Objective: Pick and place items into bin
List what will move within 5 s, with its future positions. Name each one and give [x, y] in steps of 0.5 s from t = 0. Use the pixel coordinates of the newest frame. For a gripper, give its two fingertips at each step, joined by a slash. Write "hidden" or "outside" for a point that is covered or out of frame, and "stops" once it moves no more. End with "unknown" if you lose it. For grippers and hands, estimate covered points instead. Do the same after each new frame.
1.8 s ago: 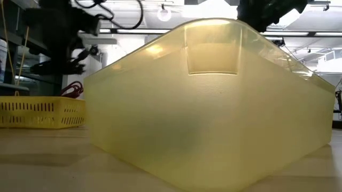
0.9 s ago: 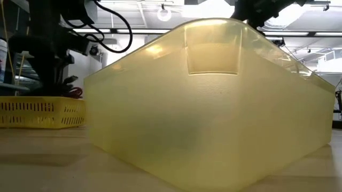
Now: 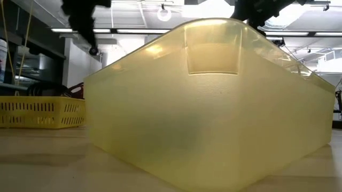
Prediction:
left gripper: [90, 43]/[97, 48] [103, 37]/[129, 41] [125, 56]/[143, 54] [116, 78]/[135, 76] [109, 96]/[129, 93] [108, 111]/[128, 109] [118, 120]/[137, 118] [126, 124]/[143, 122] [131, 126]/[141, 124] [134, 125]/[141, 124] [135, 125]/[142, 123]

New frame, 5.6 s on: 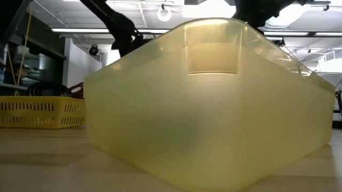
left gripper: [136, 124]/[144, 122] [149, 106]/[156, 104] [146, 116]/[154, 114] [140, 125]/[149, 123] [139, 126]/[149, 124] [135, 124]/[153, 122] [143, 105]/[162, 101] [143, 92]/[162, 87] [125, 93]/[147, 90] [122, 102]/[143, 99] [119, 111]/[140, 108]
right gripper: [235, 49]/[247, 51] [235, 49]/[247, 51] [235, 49]/[247, 51] [235, 49]/[247, 51] [235, 49]/[247, 51] [235, 49]/[247, 51] [235, 49]/[247, 51] [228, 50]/[240, 52] [208, 51]/[222, 54] [201, 49]/[215, 52] [198, 48]/[212, 51]

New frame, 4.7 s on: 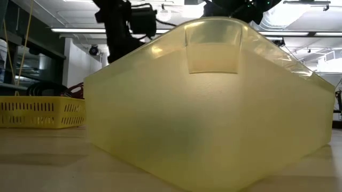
left gripper: [121, 106]/[142, 102] [118, 115]/[139, 112] [116, 125]/[135, 123] [121, 126]/[130, 125] [121, 126]/[128, 125] [134, 112]/[141, 110] [157, 86]/[163, 84] [178, 62]/[184, 60] [193, 49]/[198, 47] [201, 46]/[206, 43] [203, 45]/[209, 42]
right gripper: [198, 48]/[212, 51] [198, 48]/[212, 51] [198, 48]/[212, 51] [198, 48]/[212, 51] [198, 48]/[212, 51] [199, 48]/[213, 51] [203, 49]/[215, 53] [205, 49]/[216, 54] stops

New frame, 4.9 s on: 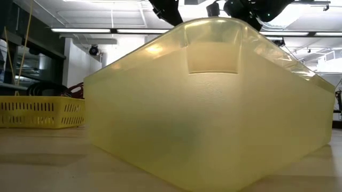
left gripper: [203, 44]/[208, 42] [201, 46]/[211, 41] [188, 51]/[200, 46] [170, 60]/[185, 55] [164, 63]/[180, 59] [169, 61]/[184, 57] [172, 60]/[187, 55] [173, 60]/[187, 55] [173, 60]/[188, 55] [173, 60]/[188, 55] [167, 63]/[183, 59]
right gripper: [205, 47]/[208, 50] [205, 47]/[208, 50] [209, 48]/[212, 52] [223, 52]/[226, 55] [239, 63]/[242, 66] [252, 78]/[255, 81] [261, 91]/[265, 94] [257, 96]/[262, 99] [257, 102]/[262, 106] [254, 100]/[266, 110] [250, 89]/[262, 98]

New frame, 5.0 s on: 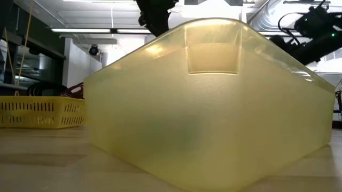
translucent yellow plastic bin: [209, 106] [209, 106] [209, 106] [209, 106] [209, 106] [209, 106] [209, 106] [210, 106] [212, 105] [214, 105] [216, 104]
left gripper: [167, 63]/[183, 59] [156, 92]/[181, 90] [147, 121]/[173, 120] [142, 131]/[167, 130] [141, 133]/[161, 132] [140, 135]/[156, 134] [140, 135]/[154, 134] [141, 135]/[155, 134] [143, 135]/[157, 134] [146, 135]/[160, 133] [150, 131]/[165, 129]
right gripper: [250, 89]/[262, 98] [247, 67]/[256, 79] stops

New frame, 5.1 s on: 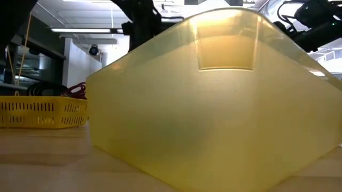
left gripper: [151, 130]/[166, 128] [169, 103]/[185, 98] [184, 81]/[201, 75] [184, 81]/[201, 75] [184, 82]/[200, 75] [183, 83]/[200, 76] [181, 85]/[198, 79] [177, 90]/[194, 84] [170, 96]/[188, 91] stops
right gripper: [247, 65]/[256, 77] [245, 59]/[254, 70] [243, 55]/[252, 65] [240, 55]/[250, 65] [236, 56]/[245, 65] [230, 57]/[240, 66] [227, 59]/[237, 67] [233, 60]/[243, 68] [244, 60]/[253, 68] [258, 65]/[267, 74] [264, 67]/[274, 76]

